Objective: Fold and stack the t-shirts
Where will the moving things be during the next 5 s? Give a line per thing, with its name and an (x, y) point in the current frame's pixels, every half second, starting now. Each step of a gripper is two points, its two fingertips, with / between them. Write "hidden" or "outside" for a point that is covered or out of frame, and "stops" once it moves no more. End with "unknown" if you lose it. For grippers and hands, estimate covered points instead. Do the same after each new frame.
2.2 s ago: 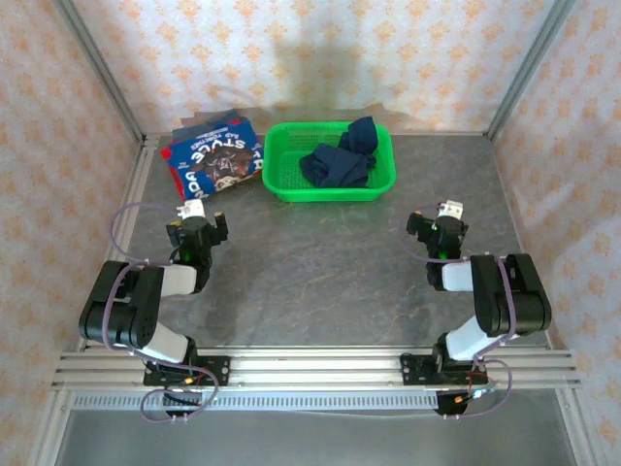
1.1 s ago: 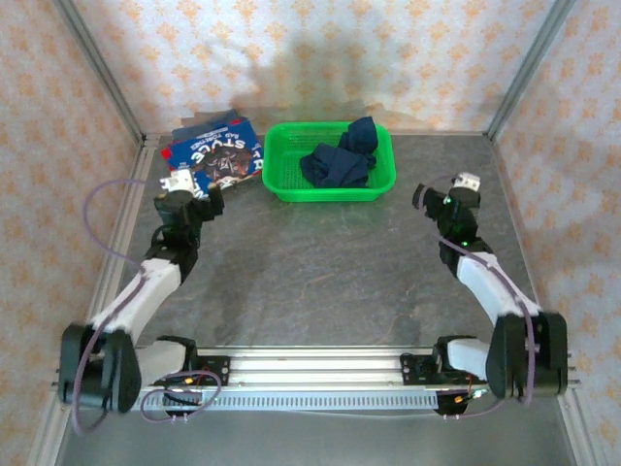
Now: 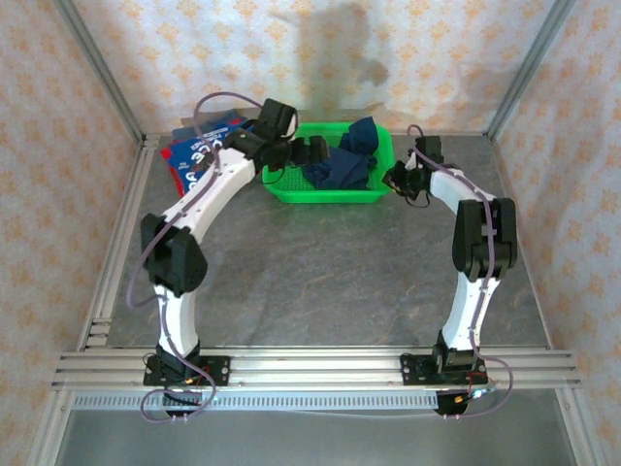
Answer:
navy blue t-shirt: (343, 159) (356, 199) (340, 167) (293, 99) (302, 191) (318, 231) (319, 241) stops
green plastic basket: (329, 162) (340, 200) (393, 185) (465, 169) (484, 161) stops
robot's left gripper: (289, 160)/(321, 153) (319, 204)/(348, 204) (334, 167)/(336, 166) (259, 104)/(262, 103) (291, 183)/(293, 183) (301, 222)/(316, 216) (273, 223)/(293, 213) (272, 231)/(285, 222) (273, 235)/(280, 230) (275, 236)/(275, 236) (275, 236)/(276, 236)
robot's right gripper: (385, 182)/(388, 185) (397, 228)/(400, 231) (425, 225)/(426, 229) (464, 220)/(463, 224) (470, 210)/(468, 214) (450, 184)/(450, 213) (377, 220)/(397, 239) (325, 231)/(343, 239) (313, 218)/(331, 224) (291, 224)/(309, 224) (306, 219)/(306, 219)

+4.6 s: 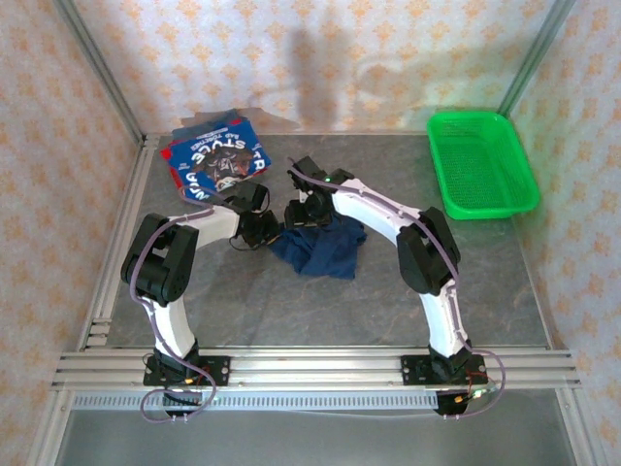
navy blue t-shirt: (319, 241) (319, 241) (321, 241) (323, 241) (321, 214) (315, 169) (318, 158) (321, 185) (315, 185) (315, 200) (324, 226)
robot's left gripper: (275, 236)/(275, 236) (273, 238)/(276, 236) (264, 234)/(276, 225) (264, 241)/(275, 233) (275, 222)/(275, 222) (225, 110)/(225, 110) (212, 109)/(212, 109) (194, 112)/(194, 112) (190, 118)/(190, 118) (187, 122)/(187, 122) (247, 158)/(248, 157)
robot's right gripper: (292, 225)/(308, 224) (307, 217)/(308, 217) (325, 198)/(325, 198) (342, 200)/(343, 200) (350, 182)/(350, 182) (410, 102)/(411, 102) (430, 91)/(430, 91) (458, 111)/(458, 111) (460, 134)/(460, 134) (459, 147)/(459, 147) (418, 169)/(418, 170)

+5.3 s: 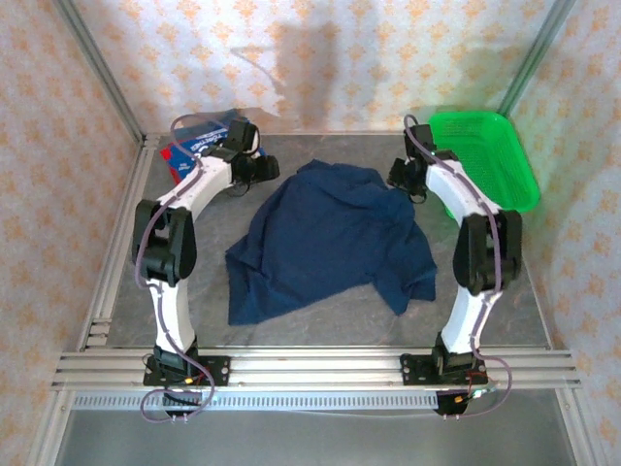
navy blue t-shirt: (331, 240) (331, 240) (331, 240) (331, 240) (332, 239) (333, 238) (334, 237) (334, 214) (330, 170) (336, 160) (333, 155)
robot's left gripper: (255, 175)/(273, 170) (224, 207)/(251, 191) (222, 310)/(242, 299) (228, 323)/(244, 314) (233, 323)/(239, 319) (247, 294)/(247, 294) (247, 291)/(247, 291) (228, 218)/(228, 218) (187, 121)/(187, 121) (158, 79)/(158, 79) (186, 58)/(186, 58)
robot's right gripper: (394, 180)/(404, 184) (398, 187)/(424, 202) (401, 257)/(425, 277) (410, 268)/(433, 287) (424, 280)/(444, 302) (428, 295)/(440, 309) (429, 301)/(431, 304) (451, 214)/(451, 215) (487, 109)/(487, 110) (539, 54)/(539, 54) (504, 29)/(504, 30)

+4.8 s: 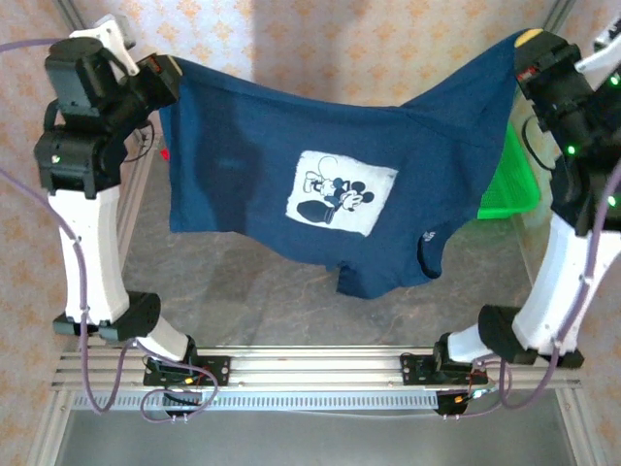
navy blue t-shirt: (336, 167) (329, 128) (341, 96) (326, 171) (319, 222) (315, 235) (314, 236) (312, 233) stops
robot's left gripper: (168, 64)/(168, 64) (203, 49)/(203, 49) (193, 19)/(193, 19) (217, 169)/(217, 169) (195, 269)/(195, 269) (186, 301)/(186, 301) (187, 300)/(187, 300) (189, 289)/(189, 289) (190, 280)/(190, 280) (180, 278)/(199, 263) (193, 278)/(209, 263)
robot's right gripper: (523, 37)/(523, 37) (506, 22)/(506, 23) (545, 11)/(545, 11) (474, 176)/(474, 176) (452, 262)/(452, 262) (453, 281)/(453, 282) (441, 264)/(442, 264) (422, 238)/(423, 238) (419, 218)/(419, 218) (409, 214)/(409, 214) (406, 211)/(406, 211)

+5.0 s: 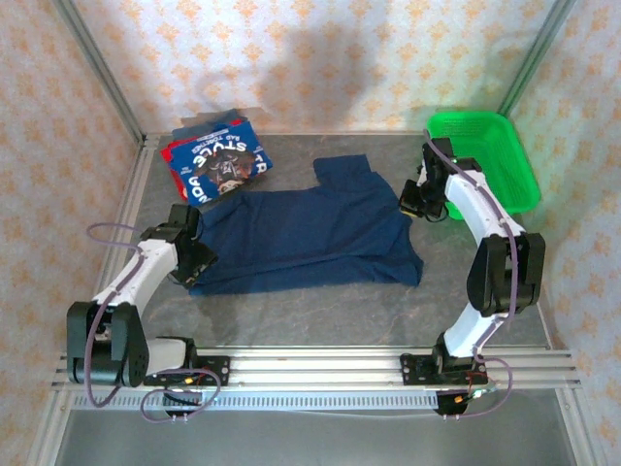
robot's left gripper: (194, 278)/(209, 263) (195, 282)/(207, 269) (191, 283)/(203, 269) (195, 282)/(201, 275) (199, 278)/(199, 278) (188, 277)/(193, 269) (191, 285)/(197, 276) (193, 275)/(193, 275) (193, 262)/(193, 262) (187, 254)/(199, 235) (205, 264)/(217, 250)
robot's right gripper: (406, 211)/(406, 211) (407, 214)/(407, 214) (407, 214)/(407, 214) (407, 214)/(408, 214) (407, 214)/(408, 214) (407, 214)/(408, 214) (407, 214)/(408, 214) (407, 216)/(408, 216) (407, 201)/(407, 201) (404, 199)/(404, 200) (395, 196)/(395, 196)

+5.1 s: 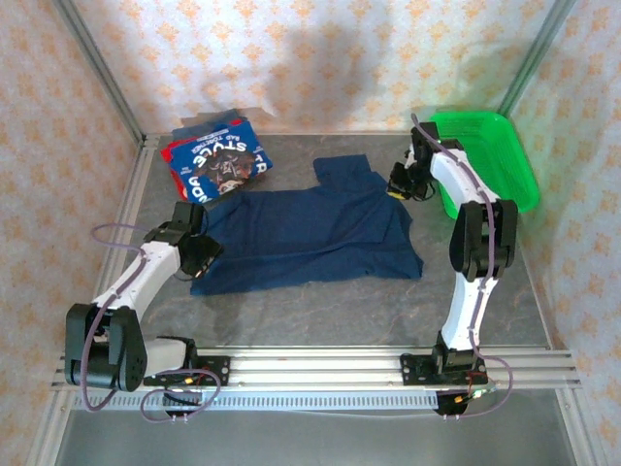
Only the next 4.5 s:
navy blue t-shirt: (311, 229) (312, 229) (313, 228) (316, 232) (320, 241) (315, 244) (310, 246) stops
robot's left gripper: (206, 267)/(217, 253) (210, 273)/(218, 263) (209, 271)/(216, 263) (207, 270)/(214, 262) (204, 279)/(214, 266) (185, 260)/(207, 234) (182, 211)/(214, 196) (172, 212)/(206, 199) (167, 219)/(202, 206) (170, 231)/(205, 217)
robot's right gripper: (391, 193)/(393, 194) (407, 218)/(425, 231) (408, 265)/(418, 273) (431, 262)/(431, 262) (436, 284)/(443, 290) (392, 249)/(406, 261) (368, 260)/(379, 269) (369, 265)/(376, 271) (367, 249)/(367, 250) (354, 233)/(357, 235)

